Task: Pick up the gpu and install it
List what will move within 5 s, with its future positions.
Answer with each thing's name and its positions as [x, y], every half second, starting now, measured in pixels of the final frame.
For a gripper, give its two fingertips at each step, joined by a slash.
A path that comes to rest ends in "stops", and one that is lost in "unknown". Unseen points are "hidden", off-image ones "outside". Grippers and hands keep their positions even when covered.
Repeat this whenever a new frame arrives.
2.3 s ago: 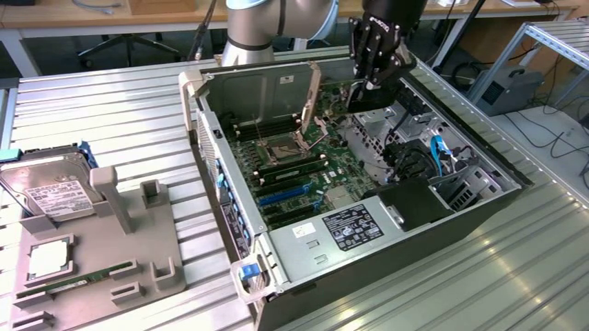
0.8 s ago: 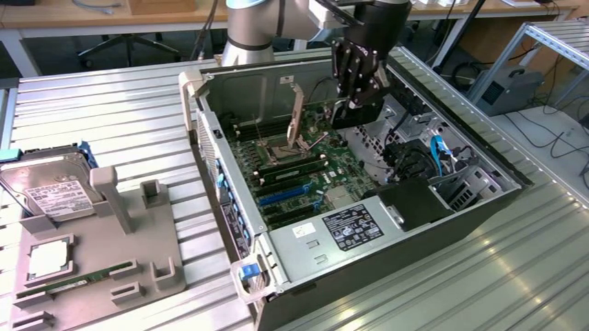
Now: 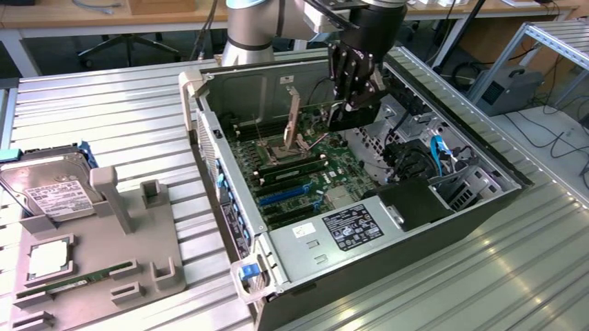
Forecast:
graphics card with metal bracket: [335, 118] [333, 119] [330, 121] [328, 122] [326, 124] [324, 124] [322, 125] [320, 126] [317, 128] [313, 132] [310, 137]
gripper: [340, 109]/[345, 116] [340, 109]/[345, 116] [338, 113]/[343, 120] [334, 114]/[339, 121] [331, 115]/[336, 122] [329, 115]/[334, 123] [328, 116]/[332, 124] [326, 118]/[330, 125] [322, 120]/[327, 127] [316, 123]/[321, 130] [315, 130]/[319, 138]

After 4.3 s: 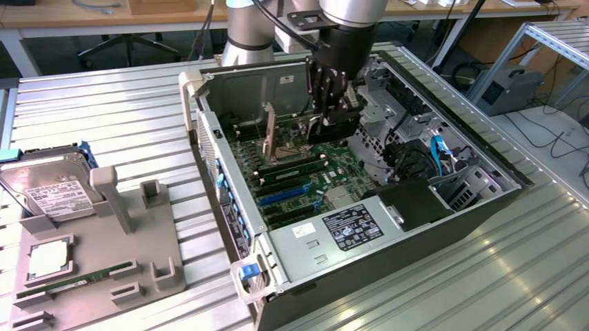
graphics card with metal bracket: [314, 131] [311, 135] [309, 140] [309, 144] [308, 149] [307, 153] [304, 156] [301, 159] [298, 162] [296, 164] [294, 166]
gripper: [319, 122]/[324, 129] [315, 127]/[319, 135] [317, 134]/[321, 141] [316, 140]/[320, 148] [314, 143]/[318, 151] [313, 149]/[317, 157] [311, 151]/[315, 159] [305, 153]/[309, 160] [303, 157]/[307, 165] [300, 159]/[304, 166] [299, 160]/[303, 168]

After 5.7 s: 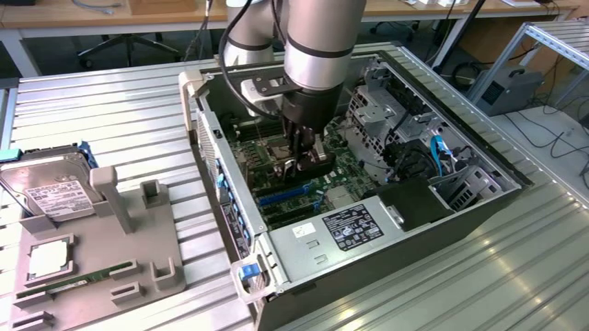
gripper: [295, 163]/[299, 171] [292, 164]/[296, 172] [290, 165]/[294, 173] [290, 165]/[294, 173] [290, 165]/[294, 173] [290, 165]/[294, 173] [294, 166]/[298, 174] [290, 172]/[294, 180] stops

